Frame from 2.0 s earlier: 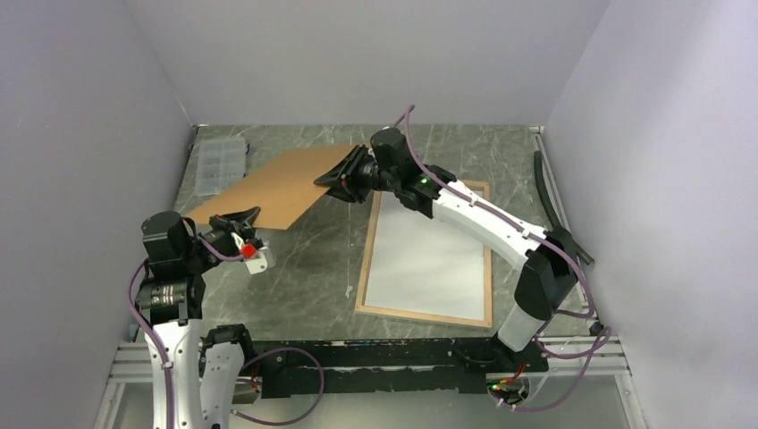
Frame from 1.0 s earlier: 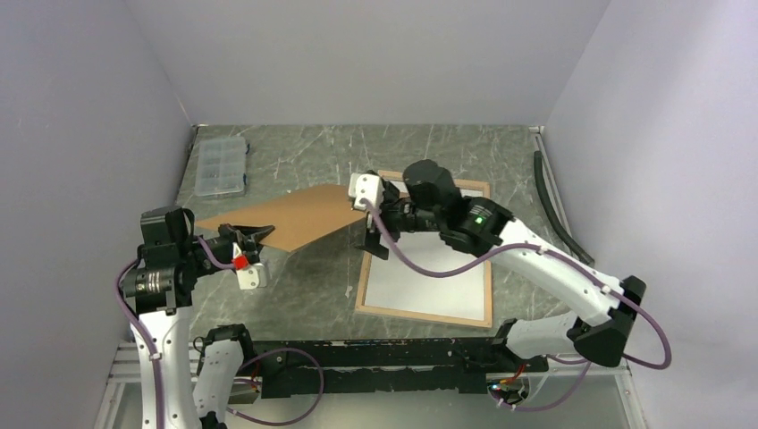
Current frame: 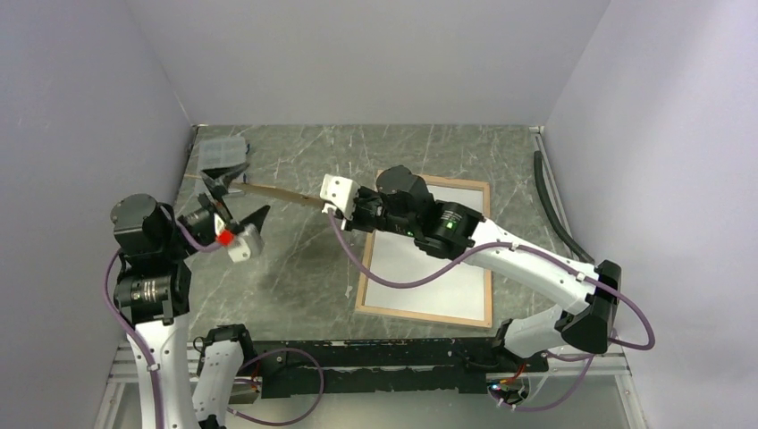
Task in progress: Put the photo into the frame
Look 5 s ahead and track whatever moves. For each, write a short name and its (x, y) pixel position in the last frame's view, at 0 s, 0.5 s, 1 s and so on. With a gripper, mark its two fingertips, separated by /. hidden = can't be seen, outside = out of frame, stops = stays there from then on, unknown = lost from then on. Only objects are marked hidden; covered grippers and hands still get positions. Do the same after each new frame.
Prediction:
brown backing board: (276, 193) (327, 153) (389, 151) (439, 159) (455, 190) (449, 200) (449, 203) (443, 209) (419, 206) (389, 206) (367, 203)
wooden picture frame: (428, 248) (428, 248) (428, 248) (428, 248) (428, 248) (428, 248) (424, 248) (401, 250) (354, 241) stops
white photo sheet: (428, 248) (428, 248) (428, 248) (428, 248) (428, 248) (428, 248) (424, 248) (401, 250) (354, 241) stops
robot's left gripper: (249, 163)/(269, 203) (214, 123)/(249, 154) (248, 172)/(274, 184) (309, 206)/(331, 213) (356, 218)/(373, 225) (364, 224)/(374, 228) (371, 226)/(376, 228) (346, 219)/(350, 220) (290, 220)/(294, 219) (281, 230)/(300, 223) (246, 201)/(269, 196)
robot's right gripper: (336, 205)/(336, 204) (349, 154)/(349, 154) (407, 122)/(408, 122) (473, 127)/(474, 127) (492, 158)/(493, 159) (485, 168)/(486, 168) (489, 172)/(490, 172) (479, 175)/(480, 175) (455, 169)/(456, 170) (422, 165)/(423, 165) (397, 163)/(398, 163)

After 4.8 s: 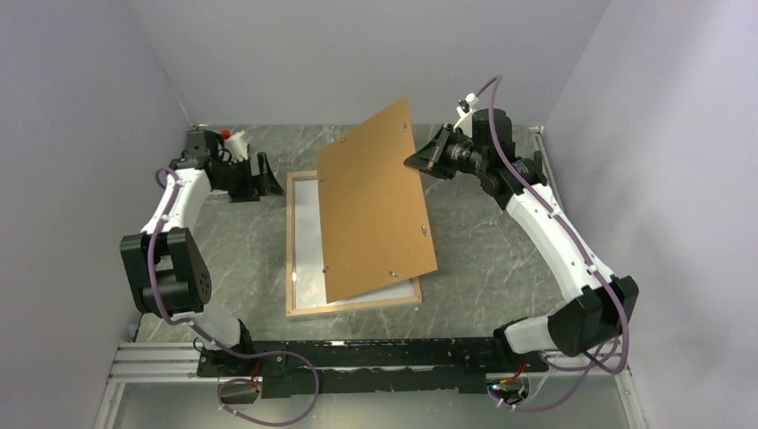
brown backing board: (371, 206) (360, 199) (350, 191) (339, 184) (346, 177) (356, 190) (366, 210) (370, 221) (371, 227) (366, 228) (359, 228)
robot's left gripper: (260, 199)/(283, 193) (241, 211)/(262, 207) (256, 225)/(274, 225) (253, 225)/(272, 226) (251, 224)/(270, 226) (244, 225)/(270, 228) (220, 205)/(250, 207) (246, 217)/(270, 217) (270, 231)/(286, 230) (281, 234)/(287, 233) (285, 234)/(287, 234)
robot's right gripper: (407, 161)/(407, 162) (391, 169)/(391, 170) (387, 156)/(387, 157) (389, 159)/(389, 159) (397, 156)/(397, 157) (420, 154)/(420, 154) (412, 171)/(412, 172) (411, 181)/(412, 181) (409, 185)/(409, 186) (403, 187)/(403, 187) (398, 188)/(398, 189)

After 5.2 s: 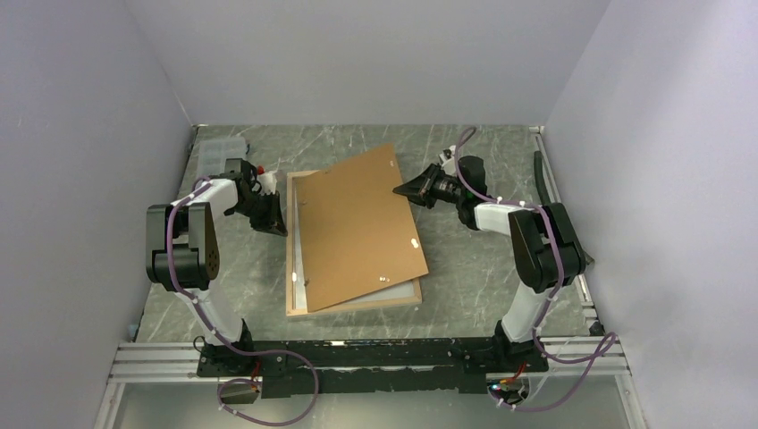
robot's left gripper: (286, 234)/(287, 234) (287, 234)/(287, 234) (287, 234)/(287, 234) (287, 234)/(287, 234) (286, 234)/(286, 234) (284, 234)/(284, 234) (284, 234)/(284, 234) (270, 229)/(280, 228) (257, 225)/(279, 225) (269, 236)/(281, 235) (275, 240)/(279, 239)
robot's right gripper: (394, 190)/(394, 190) (393, 189)/(393, 190) (391, 194)/(391, 194) (387, 198)/(387, 199) (386, 202)/(386, 203) (378, 217)/(392, 222) (379, 214)/(409, 216) (386, 193)/(418, 195) (371, 207)/(404, 206) (342, 239)/(370, 236) (307, 273)/(329, 269)

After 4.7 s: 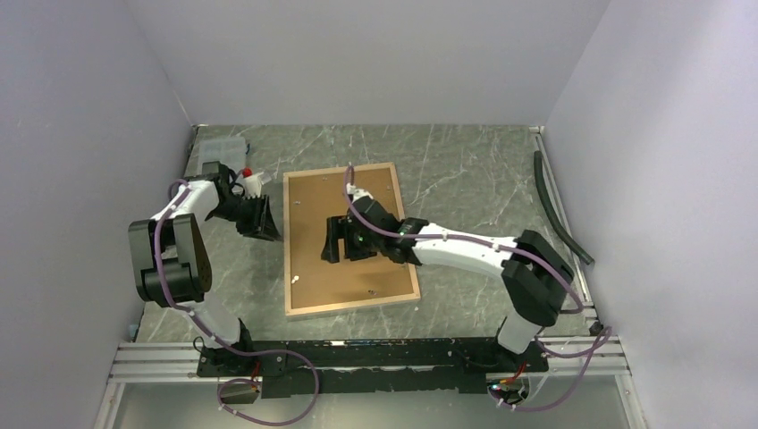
robot's right gripper: (323, 256)/(347, 252) (297, 280)/(319, 277) (282, 281)/(302, 279) (278, 281)/(296, 280) (278, 281)/(295, 280) (278, 280)/(294, 280) (276, 282)/(292, 281) (276, 280)/(293, 279) (278, 280)/(294, 278) (279, 271)/(296, 268) (279, 284)/(296, 281)

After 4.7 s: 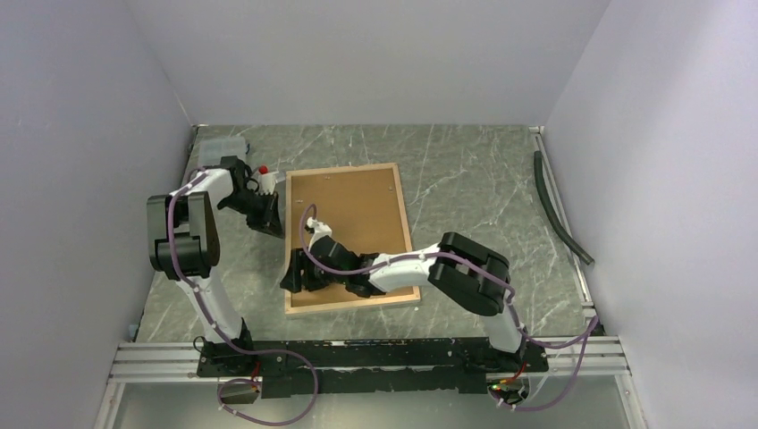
robot's left gripper: (284, 236)/(284, 236) (286, 241)/(286, 241) (286, 241)/(286, 241) (275, 207)/(284, 205) (287, 212)/(289, 211) (288, 212)/(289, 211) (290, 212)/(291, 212) (291, 212)/(291, 212) (291, 212)/(291, 212) (290, 212)/(290, 212) (287, 208)/(294, 204)
robot's right gripper: (282, 284)/(298, 280) (278, 284)/(294, 281) (276, 282)/(293, 278) (295, 213)/(316, 210) (300, 200)/(318, 200) (295, 204)/(311, 205) (293, 199)/(308, 201) (291, 200)/(305, 201) (290, 200)/(302, 202) (291, 199)/(304, 201) (318, 189)/(333, 191)

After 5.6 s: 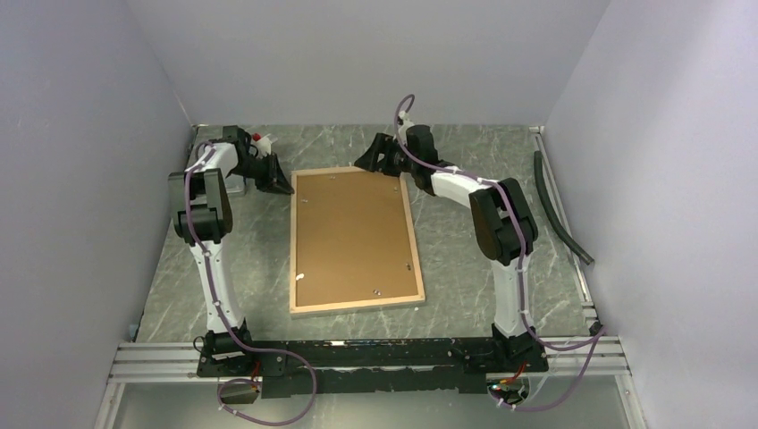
brown backing board: (354, 238) (375, 249) (386, 256) stops
wooden picture frame: (354, 238) (375, 249) (386, 256) stops
robot's left gripper: (293, 193)/(294, 192) (316, 200)/(316, 200) (324, 208)/(324, 208) (324, 208)/(324, 208) (324, 208)/(324, 208) (324, 208)/(324, 208) (324, 208)/(324, 208) (323, 208)/(323, 208) (307, 231)/(307, 231) (312, 220)/(315, 219) (322, 226)/(323, 225)
robot's right gripper: (355, 164)/(371, 167) (331, 191)/(345, 190) (326, 208)/(339, 206) (325, 211)/(338, 208) (324, 220)/(337, 217) (323, 221)/(335, 218) (316, 224)/(328, 221) (319, 224)/(332, 222) (371, 191)/(394, 194) (324, 227)/(345, 228) (317, 218)/(335, 221)

